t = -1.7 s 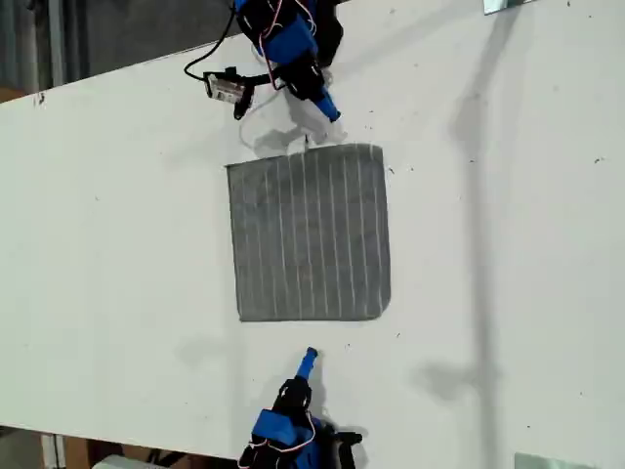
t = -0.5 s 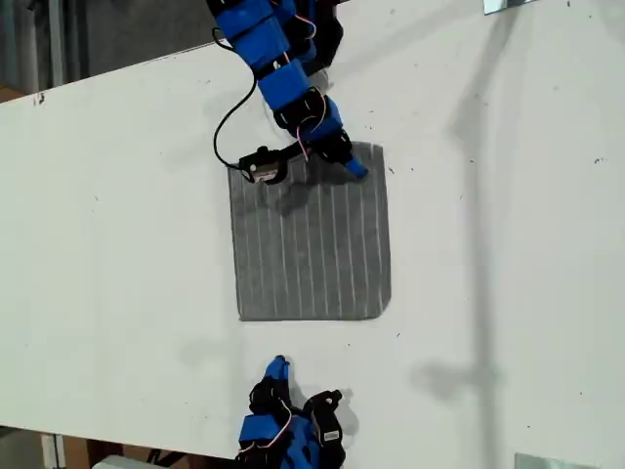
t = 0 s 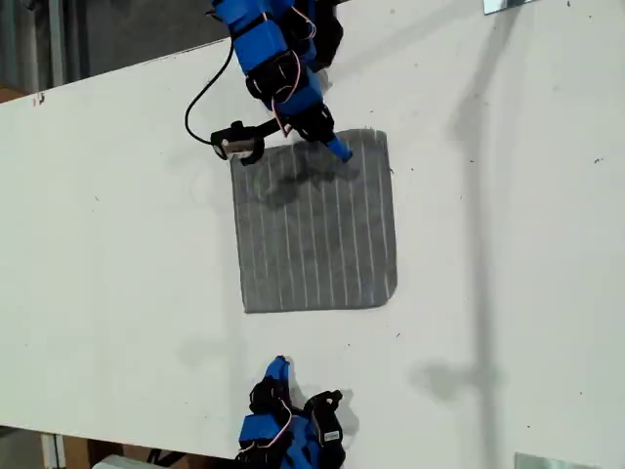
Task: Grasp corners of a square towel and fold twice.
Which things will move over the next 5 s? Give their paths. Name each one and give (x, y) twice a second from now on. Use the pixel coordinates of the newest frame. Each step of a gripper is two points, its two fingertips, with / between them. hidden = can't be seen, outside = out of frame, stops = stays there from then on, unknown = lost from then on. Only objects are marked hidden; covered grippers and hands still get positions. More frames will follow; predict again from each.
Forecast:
robot's left gripper: (286, 360)/(285, 359) (287, 360)/(286, 359) (289, 359)/(288, 358) (295, 361)/(295, 360) (301, 356)/(301, 355) (358, 333)/(361, 327) (378, 307)/(385, 296) (376, 316)/(381, 304) (380, 305)/(384, 293) (378, 305)/(378, 304) (367, 292)/(367, 292)
robot's right gripper: (332, 138)/(321, 117) (348, 131)/(336, 111) (358, 137)/(345, 116) (373, 152)/(372, 151) (372, 169)/(372, 169) (372, 169)/(372, 169) (372, 169)/(372, 169) (372, 169)/(372, 169) (372, 169)/(372, 169) (374, 171)/(373, 170) (357, 175)/(357, 175)

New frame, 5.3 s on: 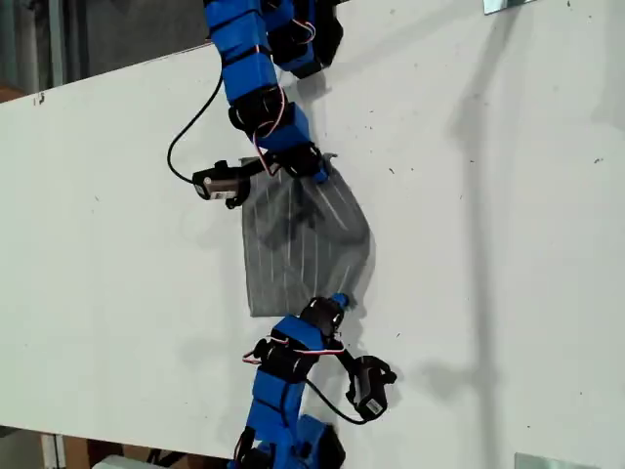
gray striped towel: (303, 236) (279, 237) (263, 233) (251, 231) (253, 234) (260, 234) (262, 234) (265, 234) (265, 235) (262, 228) (255, 205)
robot's left gripper: (346, 297)/(346, 296) (285, 311)/(285, 310) (248, 301)/(248, 301) (227, 298)/(227, 297) (243, 306)/(243, 306) (261, 307)/(261, 307) (260, 309)/(261, 307) (248, 320)/(252, 301) (247, 337)/(249, 319) (268, 348)/(266, 331) (269, 351)/(266, 337)
robot's right gripper: (323, 181)/(323, 181) (268, 179)/(268, 179) (232, 166)/(232, 166) (225, 167)/(225, 167) (230, 167)/(230, 167) (251, 159)/(251, 159) (259, 158)/(259, 157) (262, 158)/(256, 134) (265, 141)/(260, 116) (265, 156)/(264, 151) (266, 130)/(266, 129)

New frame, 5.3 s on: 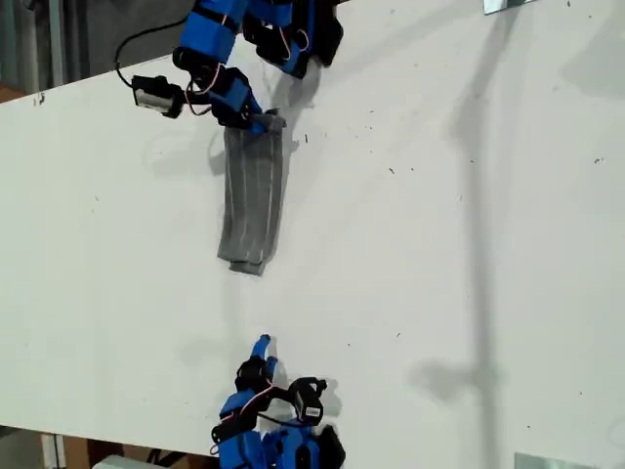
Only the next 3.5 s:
gray striped towel: (251, 193) (250, 217) (247, 229) (241, 244) (244, 248) stops
robot's left gripper: (269, 352)/(266, 338) (269, 353)/(266, 340) (268, 352)/(264, 341) (268, 353)/(265, 341) (268, 353)/(265, 341) (268, 354)/(264, 343) (265, 359)/(261, 350) (288, 360)/(287, 357)
robot's right gripper: (257, 128)/(257, 127) (244, 181)/(244, 180) (238, 228)/(238, 227) (226, 247)/(222, 237) (217, 253)/(208, 233) (225, 203)/(220, 177) (272, 140)/(272, 135) (305, 128)/(306, 122)

